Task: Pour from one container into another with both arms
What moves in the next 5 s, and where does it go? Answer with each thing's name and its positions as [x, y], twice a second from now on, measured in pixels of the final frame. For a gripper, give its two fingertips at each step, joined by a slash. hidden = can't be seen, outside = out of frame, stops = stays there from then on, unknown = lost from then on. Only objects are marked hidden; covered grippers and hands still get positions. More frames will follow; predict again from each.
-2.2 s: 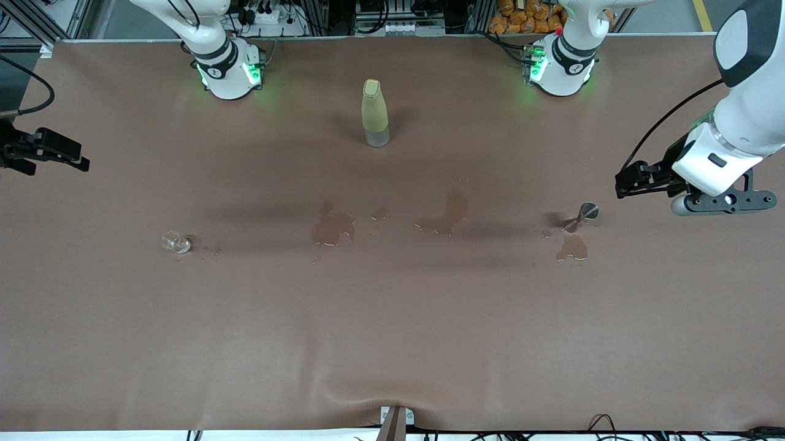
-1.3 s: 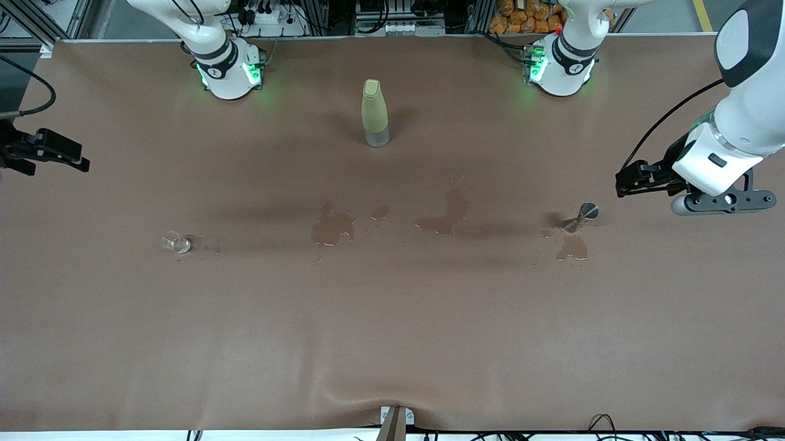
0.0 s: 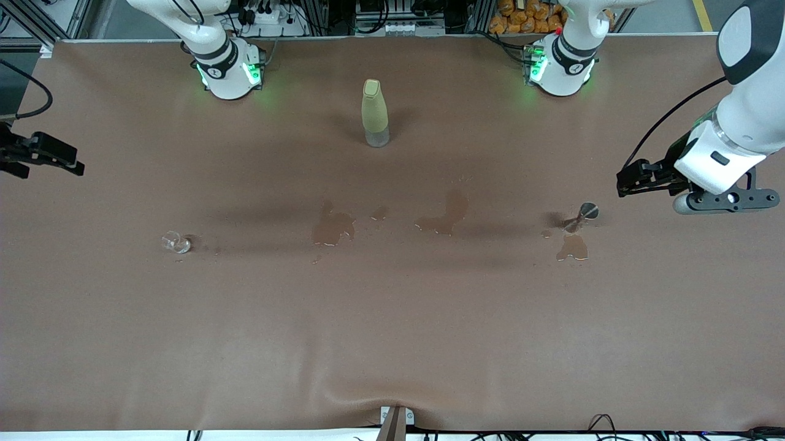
robot's left gripper: [621, 194]/[667, 192] [621, 193]/[667, 191] [621, 193]/[667, 191] [621, 192]/[667, 191] [621, 192]/[667, 191] [621, 192]/[667, 191] [621, 192]/[667, 191] [627, 186]/[672, 194] [648, 185]/[683, 210] [650, 193]/[669, 228] [641, 189]/[644, 227]
robot's right gripper: [30, 175]/[81, 172] [26, 181]/[78, 178] [27, 181]/[78, 178] [28, 181]/[80, 178] [28, 181]/[80, 178] [23, 178]/[75, 175] [16, 179]/[69, 173] outside/[24, 158] outside outside [19, 226]/[34, 188]

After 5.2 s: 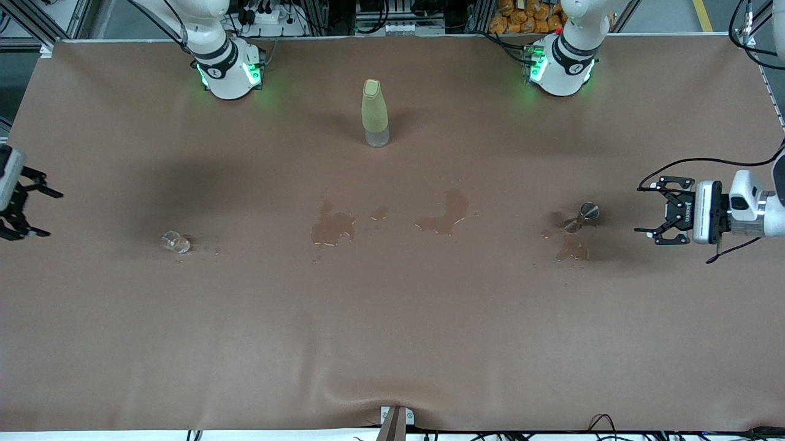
metal jigger: [581, 218] [581, 218] [581, 218] [581, 218] [581, 218] [580, 219] [574, 221] [552, 225] [526, 232] [488, 243] [436, 243]
robot's left gripper: [637, 192]/[635, 228] [618, 197]/[612, 229] [600, 200]/[593, 230] [586, 202]/[578, 233] [579, 207]/[573, 230] [575, 212]/[572, 226] [572, 218]/[570, 225] [548, 222]/[546, 229] [521, 228]/[519, 236] [480, 242]/[479, 250] [427, 243]/[427, 252]
robot's right gripper: [49, 235]/[61, 199] [102, 253]/[111, 222] [138, 260]/[147, 231] [155, 254]/[164, 226] [159, 251]/[169, 222] [162, 249]/[173, 221] [167, 247]/[179, 218] [155, 253]/[170, 225] [166, 259]/[181, 231] [184, 263]/[197, 235] [194, 256]/[199, 245]

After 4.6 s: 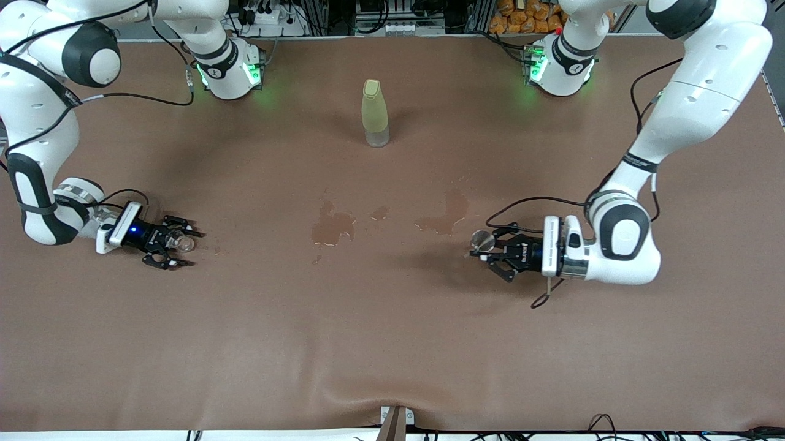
small clear glass cup: [180, 241] [179, 243] [177, 240] [175, 234] [162, 216] [194, 195] [237, 188] [273, 187] [305, 184] [318, 179] [318, 177]
metal jigger: [478, 245] [425, 241] [384, 233] [354, 228] [336, 223] [319, 210] stops
robot's left gripper: [470, 244]/[469, 253] [414, 239]/[413, 248] [385, 234]/[385, 242] [351, 227]/[351, 235] [332, 223]/[332, 231] [317, 209]/[317, 217] stops
robot's right gripper: [187, 263]/[199, 236] [196, 254]/[199, 248] [198, 252]/[200, 247] [200, 241]/[201, 235] [188, 218]/[188, 211] [226, 196]/[226, 189] [269, 192]/[269, 185] [313, 195]/[314, 188] [337, 191]/[337, 184] [346, 184]/[346, 178] [347, 182]/[347, 176]

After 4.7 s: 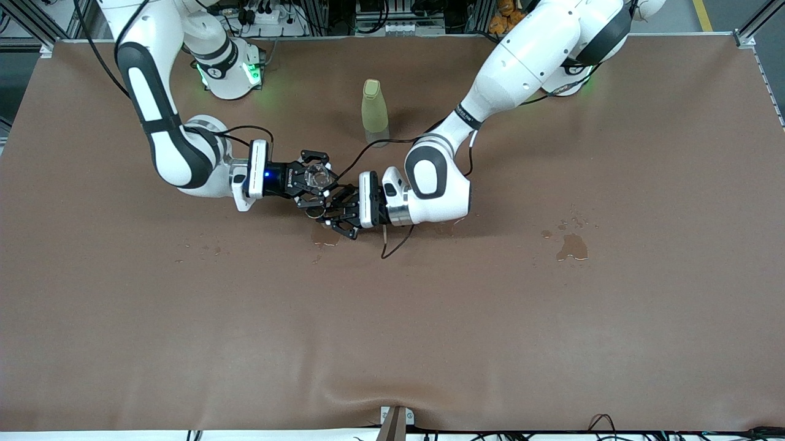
robot's right gripper: [347, 183]/[347, 177] [347, 181]/[347, 174] [346, 177]/[346, 170] [344, 175]/[344, 168] [343, 174]/[343, 168] [343, 170]/[342, 165] stops

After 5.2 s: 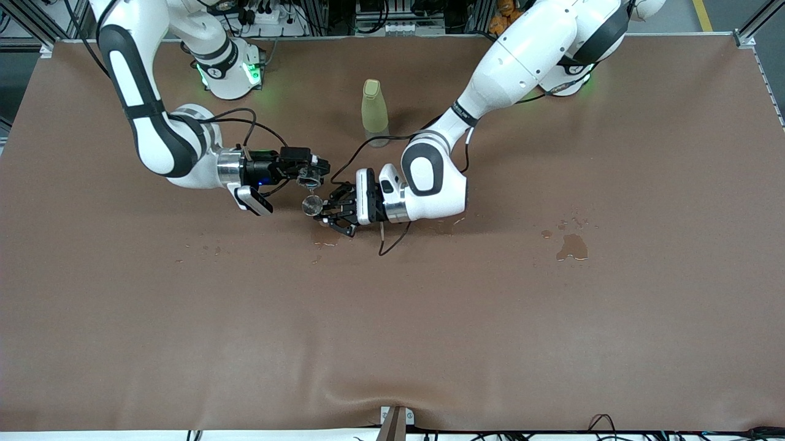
small clear glass cup: [309, 178] [308, 178] [307, 176] [293, 179] [259, 187] [211, 194] [160, 203] [161, 217] [178, 224] [192, 232] [204, 237]
metal jigger: [314, 208] [314, 208] [314, 208] [316, 210] [323, 216] [355, 216] [420, 218] [495, 225] [536, 225] [568, 228] [568, 227]
robot's left gripper: [313, 210]/[313, 218] [314, 210]/[314, 218] [314, 210]/[314, 218] [314, 211]/[314, 219] [321, 217]/[322, 225] [352, 220]/[353, 228] [416, 219]/[416, 228] [490, 227]/[489, 235] [529, 225]/[529, 233] [560, 227]/[561, 234] [560, 226]/[561, 233]
robot's right gripper: [338, 167]/[337, 164] [336, 168]/[334, 165] [335, 164]/[333, 163] [331, 163]/[329, 161] [294, 180]/[293, 175] [240, 200]/[241, 193] [189, 213]/[190, 207] [188, 227]/[189, 221] [202, 231]/[203, 226] [216, 238]/[216, 233] [228, 242]/[228, 237]

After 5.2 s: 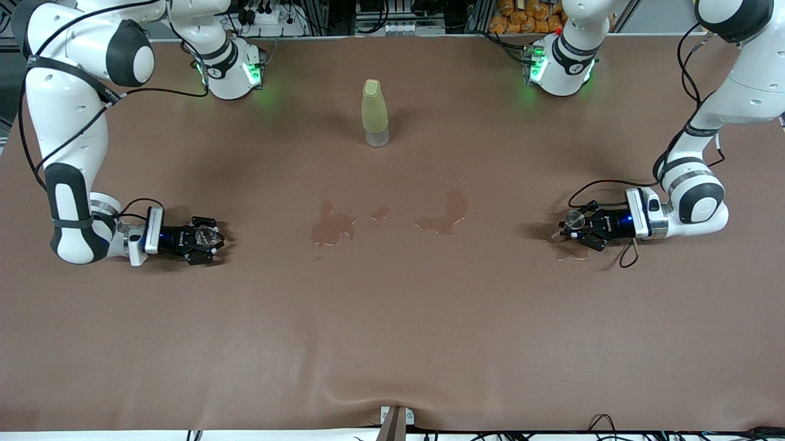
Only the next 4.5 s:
robot's left gripper: [560, 226]/[561, 233] [562, 227]/[563, 234] [562, 227]/[564, 234] [561, 226]/[563, 234] [560, 224]/[563, 236] [562, 216]/[567, 242] [579, 214]/[582, 246] [635, 225]/[641, 257] [678, 216]/[688, 253] [663, 203]/[689, 241]
robot's right gripper: [229, 244]/[229, 239] [231, 245]/[231, 240] [219, 257]/[222, 230] [196, 260]/[201, 229] [155, 256]/[157, 223] [92, 236]/[101, 199] [42, 203]/[67, 172] [29, 164]/[70, 142] [44, 148]/[94, 136] [1, 145]/[61, 139]

